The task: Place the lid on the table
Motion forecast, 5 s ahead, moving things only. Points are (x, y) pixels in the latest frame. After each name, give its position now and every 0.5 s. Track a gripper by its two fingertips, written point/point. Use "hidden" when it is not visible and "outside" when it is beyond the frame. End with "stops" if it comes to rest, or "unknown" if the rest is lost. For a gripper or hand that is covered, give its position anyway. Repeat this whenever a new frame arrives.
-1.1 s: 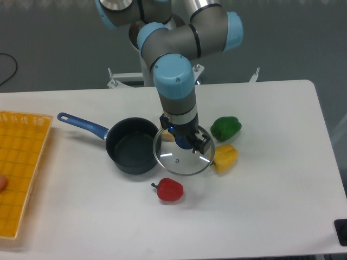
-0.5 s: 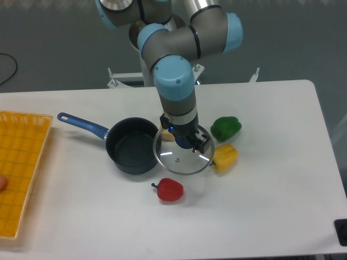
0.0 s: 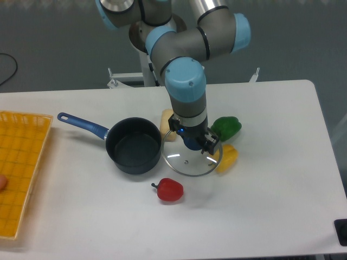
glass lid with blue knob: (192, 151) (205, 153) (218, 157) (232, 164) (247, 170) (255, 175) (259, 182) (260, 183) (260, 183) (256, 183) (255, 182)
gripper: (205, 151)/(189, 141) (217, 154)/(200, 144) (226, 156)/(209, 147) (241, 161)/(222, 155) (259, 168)/(240, 162) (268, 171)/(248, 166) (272, 178)/(253, 172) (274, 184)/(255, 178) (274, 181)/(255, 175) (268, 180)/(251, 174) (268, 180)/(250, 174)

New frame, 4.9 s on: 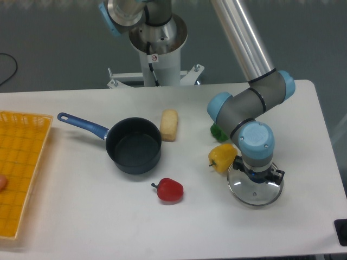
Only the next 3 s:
gripper: (268, 180)/(250, 174) (268, 180)/(249, 173) (268, 181)/(248, 173) (272, 181)/(245, 171) (277, 182)/(249, 172) (273, 182)/(244, 172) (271, 182)/(243, 172)

